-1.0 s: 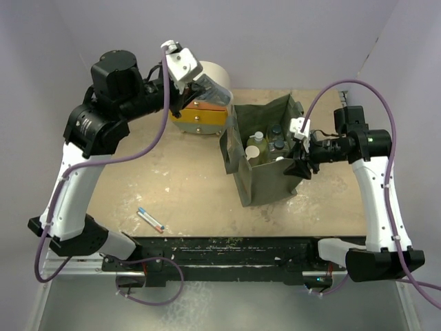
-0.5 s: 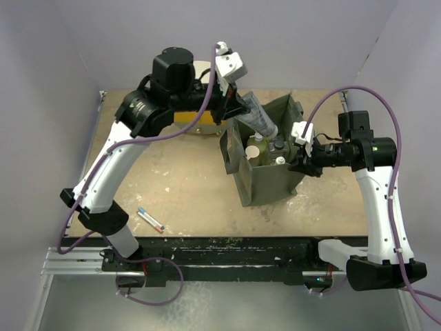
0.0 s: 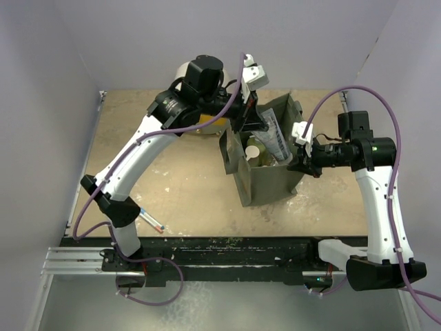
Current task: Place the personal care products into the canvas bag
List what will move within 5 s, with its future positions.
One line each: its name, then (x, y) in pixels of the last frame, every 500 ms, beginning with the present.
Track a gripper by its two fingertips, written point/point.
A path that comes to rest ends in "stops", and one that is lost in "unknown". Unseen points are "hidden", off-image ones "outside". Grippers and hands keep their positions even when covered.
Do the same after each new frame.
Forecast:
silver squeeze tube: (273, 136) (278, 142) (281, 151) (281, 158) (278, 165) hidden hidden hidden hidden hidden hidden
robot's left gripper: (269, 126)/(269, 126) (278, 136)/(278, 136) (286, 146)/(286, 146) (289, 153)/(289, 153) (290, 162)/(290, 162) (294, 172)/(294, 172) (294, 176)/(295, 178) (296, 178)/(295, 184) (296, 175)/(295, 184) (296, 166)/(295, 179) (284, 143)/(283, 156)

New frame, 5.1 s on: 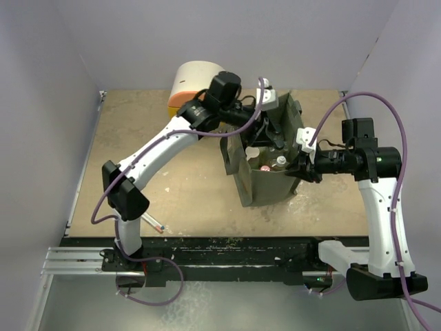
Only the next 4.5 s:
robot's left gripper: (277, 131)/(277, 146) (210, 82)/(229, 102) (148, 83)/(176, 95) (124, 83)/(154, 93) (120, 100)/(150, 110) (107, 107)/(139, 115) (115, 113)/(144, 123) (119, 117)/(147, 129) (118, 118)/(146, 130) (115, 119)/(144, 130)
robot's right gripper: (285, 172)/(285, 168) (296, 143)/(301, 135) (304, 110)/(333, 93) (319, 96)/(354, 86) (322, 106)/(358, 95) (328, 116)/(365, 108) (331, 121)/(369, 114) (335, 124)/(372, 118) (338, 126)/(377, 121) (336, 127)/(374, 122)

